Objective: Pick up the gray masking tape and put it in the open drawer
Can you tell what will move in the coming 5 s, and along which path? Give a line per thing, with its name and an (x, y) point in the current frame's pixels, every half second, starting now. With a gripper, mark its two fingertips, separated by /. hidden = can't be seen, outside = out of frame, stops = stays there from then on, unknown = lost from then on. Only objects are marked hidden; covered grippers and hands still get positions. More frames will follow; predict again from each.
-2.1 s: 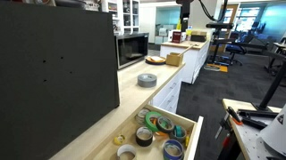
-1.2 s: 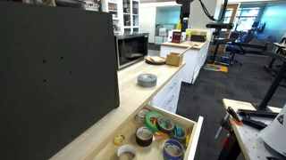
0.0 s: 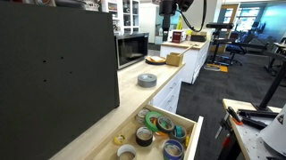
gripper: (165, 41)/(165, 41) (155, 48)/(155, 50) (155, 48)/(155, 51) (153, 58)/(153, 62) (150, 63)/(151, 69) (150, 69)/(151, 76) (149, 75)/(150, 81) (149, 79)/(149, 85) (149, 82)/(150, 88) stops

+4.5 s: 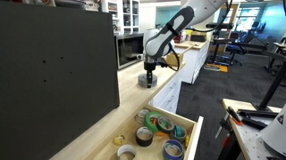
gray tape roll: (147, 80) (148, 78) (148, 75) (151, 73) (159, 75) (168, 87) (173, 102) (175, 117) (172, 129) (162, 139) (149, 143)
gripper: (149, 84)/(149, 87) (149, 85)/(149, 87) (148, 82)/(149, 84) (151, 76)/(152, 79) (161, 79)/(164, 82) (173, 91)/(178, 94) (180, 107)/(187, 110) (183, 121)/(192, 124) (181, 134)/(190, 137) (170, 144)/(179, 147) (158, 147)/(166, 150)

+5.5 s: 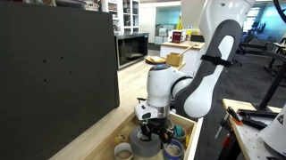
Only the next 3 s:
gray tape roll: (146, 141) (146, 140) (149, 143) (153, 150) (151, 152) stops
gripper: (150, 143)/(161, 147) (144, 131)/(161, 138) (141, 116)/(158, 124) (142, 93)/(159, 101) (145, 70)/(161, 78) (146, 66)/(161, 74) (146, 66)/(161, 74)

